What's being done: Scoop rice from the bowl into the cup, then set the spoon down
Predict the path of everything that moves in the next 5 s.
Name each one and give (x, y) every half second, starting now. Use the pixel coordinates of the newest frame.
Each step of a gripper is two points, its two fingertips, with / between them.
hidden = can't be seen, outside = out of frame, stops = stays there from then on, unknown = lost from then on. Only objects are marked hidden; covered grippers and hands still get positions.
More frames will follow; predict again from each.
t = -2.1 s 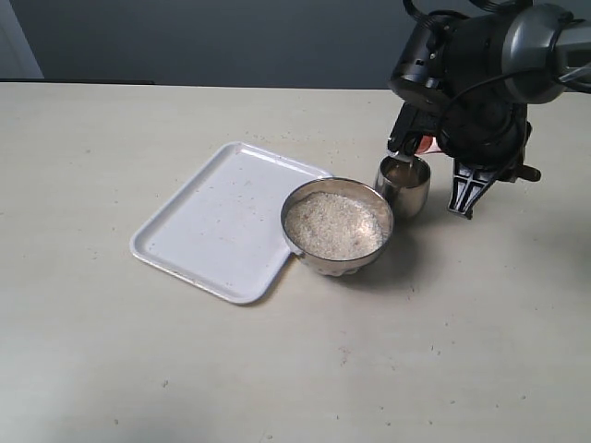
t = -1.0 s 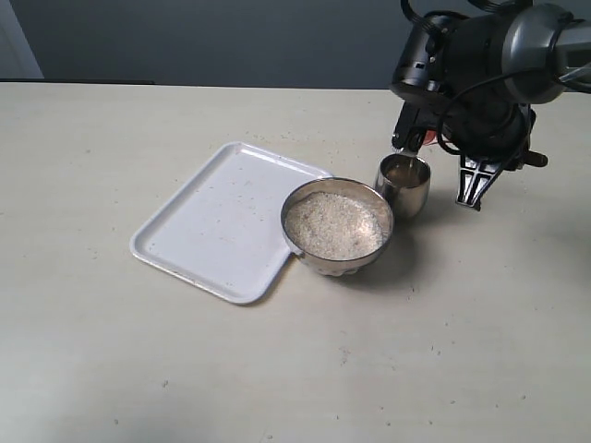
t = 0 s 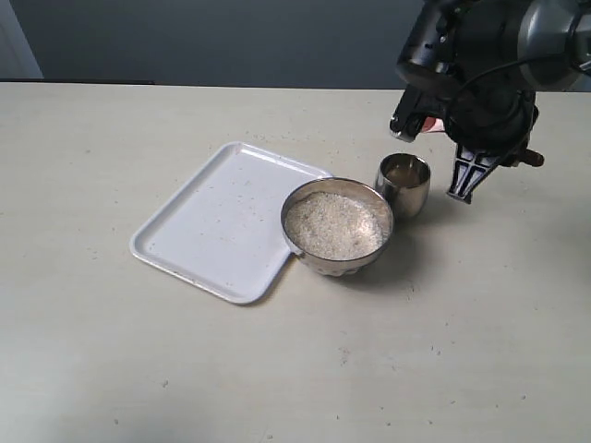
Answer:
dark red wooden spoon: (469, 138) (346, 117) (260, 139) (209, 152) (227, 183) (234, 194) (236, 201) (236, 205) (233, 202) (229, 202) (221, 211)
robot's right gripper: (510, 166)/(518, 150) (346, 145)/(359, 138) (270, 187)/(283, 184) (201, 207)/(215, 207) (230, 230)/(244, 229) (237, 239)/(251, 237) (239, 244)/(253, 242) (240, 248)/(255, 246) (231, 247)/(246, 246) (231, 231)/(246, 227) (240, 253)/(254, 244)

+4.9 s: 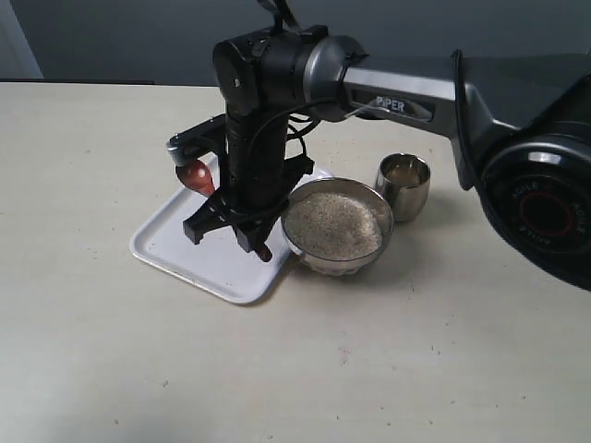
dark red wooden spoon: (223, 209) (214, 224) (206, 238) stops
robot's right gripper: (242, 249)/(255, 240) (240, 261)/(253, 251) (231, 264)/(251, 251) (223, 229)/(234, 222) (270, 67)/(271, 67) (377, 90)/(377, 90) (420, 122)/(420, 122) (482, 96)/(482, 96) outside outside outside

